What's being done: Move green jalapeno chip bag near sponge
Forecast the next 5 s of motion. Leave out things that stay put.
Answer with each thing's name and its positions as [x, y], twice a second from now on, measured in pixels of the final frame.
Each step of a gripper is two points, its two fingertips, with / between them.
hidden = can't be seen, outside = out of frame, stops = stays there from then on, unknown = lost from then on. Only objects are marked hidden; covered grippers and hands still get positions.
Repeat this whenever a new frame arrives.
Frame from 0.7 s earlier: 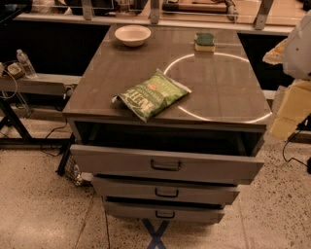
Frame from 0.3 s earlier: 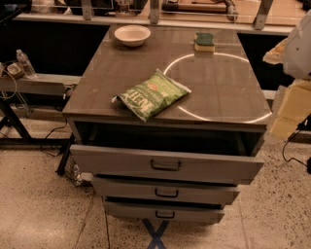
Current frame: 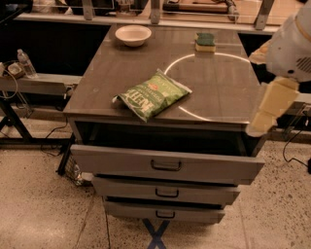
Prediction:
green jalapeno chip bag: [152, 95] [152, 95] [152, 95] [152, 95] [152, 95] [153, 93] [154, 90] [154, 89] [175, 64] [197, 36] [200, 26]
robot gripper with yellow fingers: [252, 133]/[249, 101] [209, 117]/[209, 89] [174, 113]/[176, 87] [150, 113]/[153, 88] [138, 109]/[143, 87] [136, 102]/[138, 92] [139, 99]/[140, 94] [141, 98]/[142, 94] [163, 68]/[164, 63] [186, 34]/[186, 30] [190, 24]/[190, 19]

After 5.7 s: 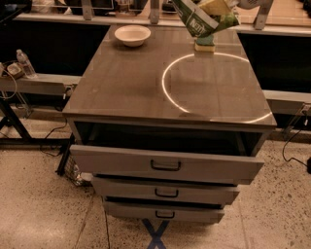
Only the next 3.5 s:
green jalapeno chip bag: [205, 12] [213, 15] [224, 20] [228, 34] [230, 47] [230, 52] [229, 55] [229, 55]
robot gripper with yellow fingers: [195, 10]/[195, 6] [205, 16]/[205, 12] [215, 22]/[215, 18] [220, 35]/[220, 32] [225, 48]/[225, 44] [223, 55]/[222, 45] [223, 64]/[223, 42] [240, 23]/[239, 10]

